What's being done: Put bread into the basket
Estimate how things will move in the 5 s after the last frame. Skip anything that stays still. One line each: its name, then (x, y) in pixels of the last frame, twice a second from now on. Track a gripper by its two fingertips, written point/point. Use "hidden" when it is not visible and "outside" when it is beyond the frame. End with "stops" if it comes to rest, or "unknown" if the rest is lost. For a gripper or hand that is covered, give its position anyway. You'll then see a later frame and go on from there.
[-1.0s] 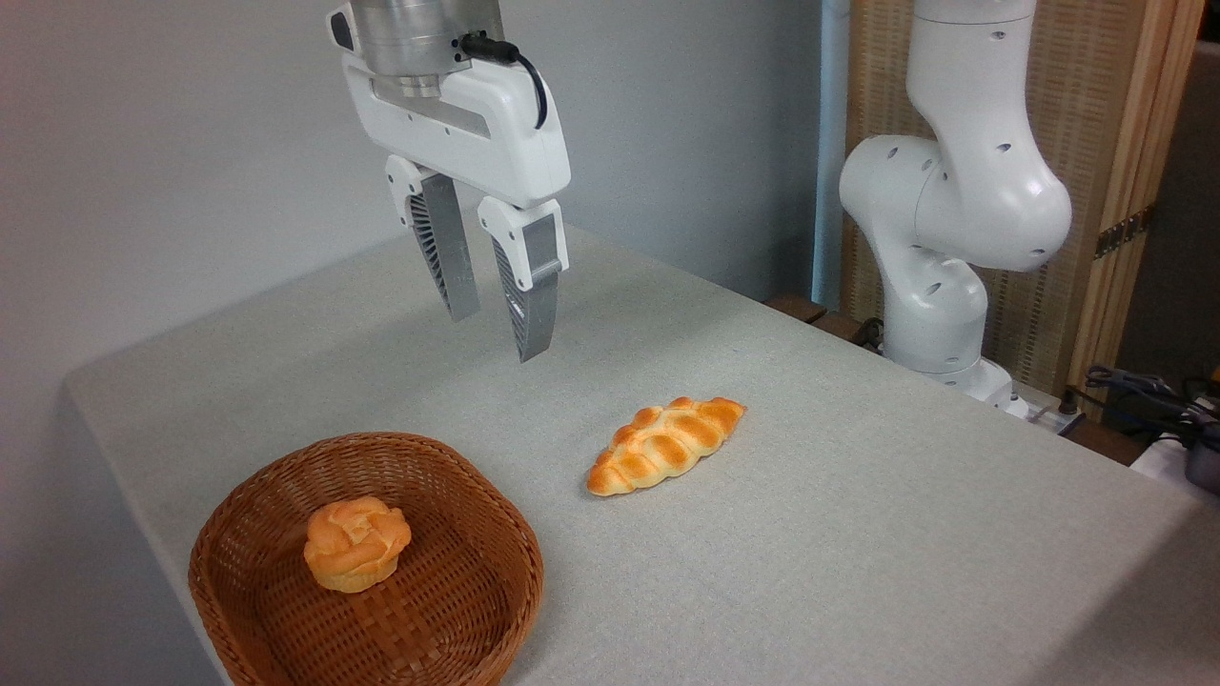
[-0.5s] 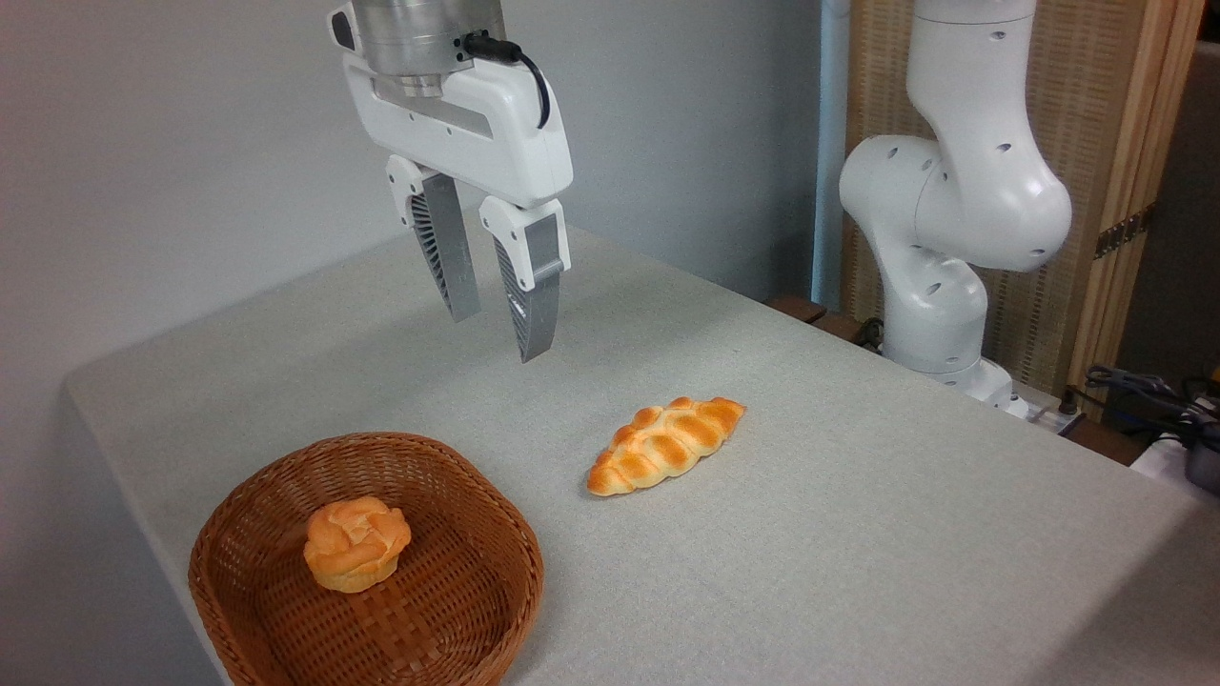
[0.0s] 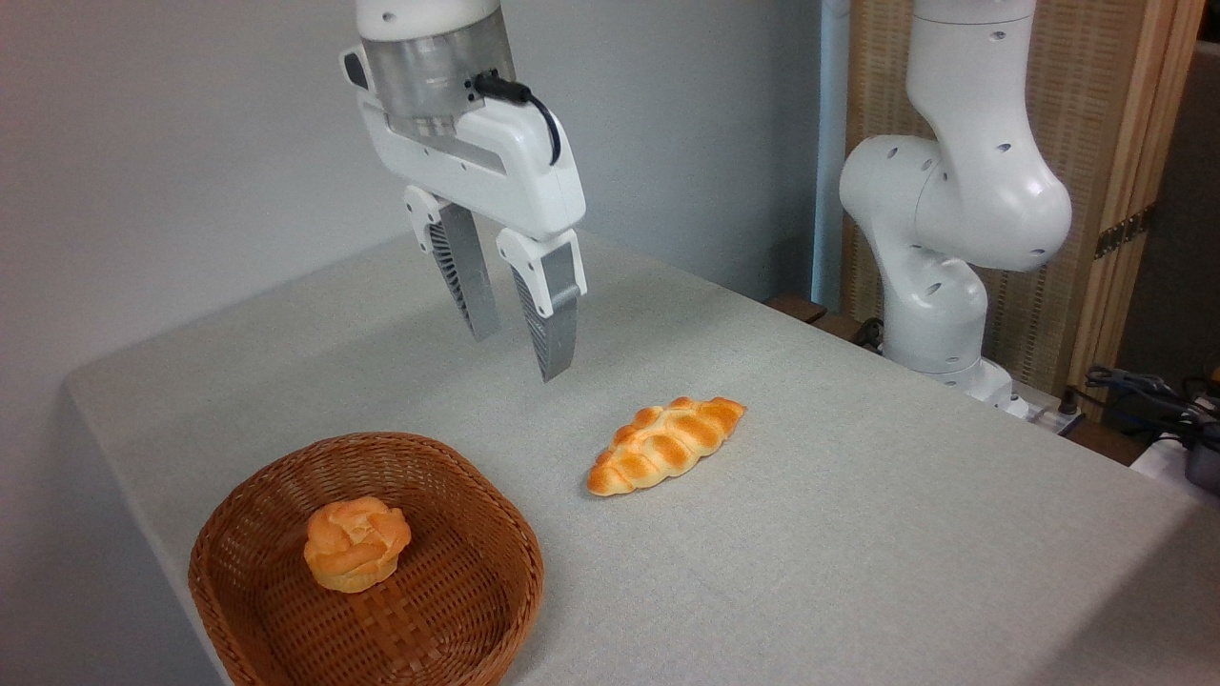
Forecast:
long braided bread roll: (663, 444) (663, 444) (663, 444) (663, 440) (663, 444) (663, 444) (663, 444) (663, 444) (636, 434) (501, 394) (398, 512)
robot gripper: (488, 335)/(557, 375) (557, 358)/(625, 396) (611, 403)/(673, 437) (639, 427)/(694, 457) (614, 419)/(673, 459) (623, 427)/(677, 465) (632, 431)/(686, 471) (637, 434)/(684, 469) (617, 433)/(646, 454) (480, 391)/(513, 415) (379, 503)/(409, 535)

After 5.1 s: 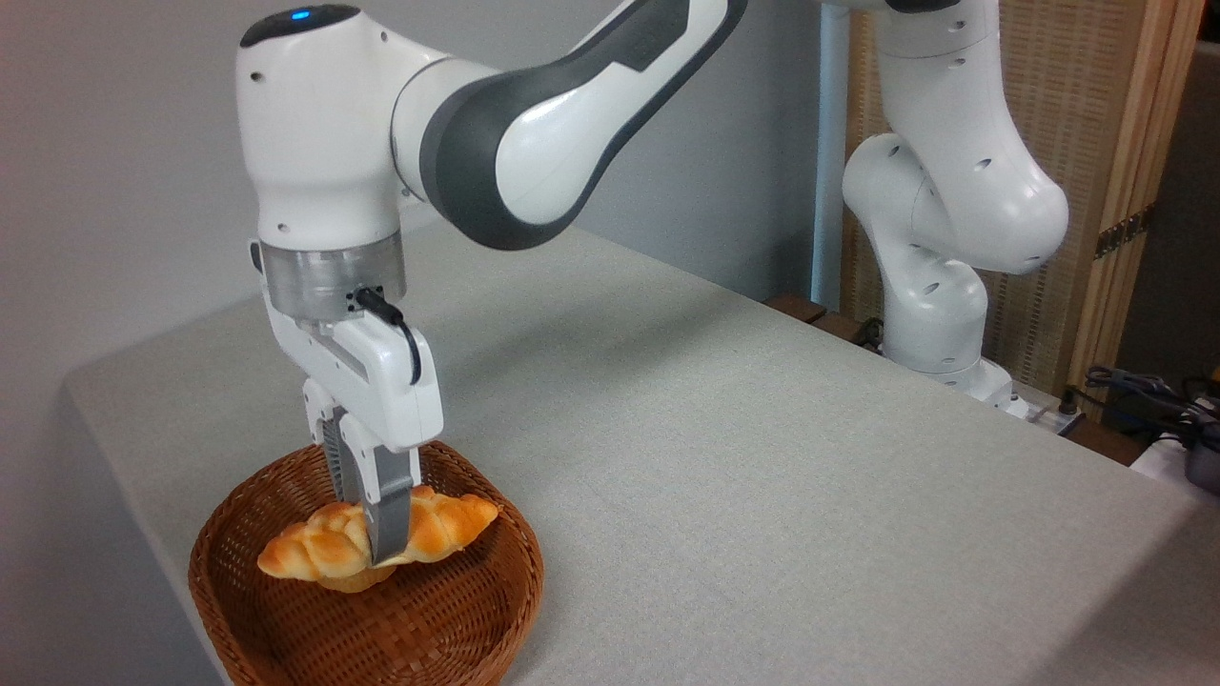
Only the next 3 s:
long braided bread roll: (377, 535) (394, 580) (397, 599) (398, 616) stops
robot gripper: (358, 526)/(389, 558) (375, 570)/(415, 610) (374, 574)/(421, 623) (368, 553)/(425, 605) (376, 483)/(442, 533) (419, 396)/(487, 442) (454, 326)/(524, 370)

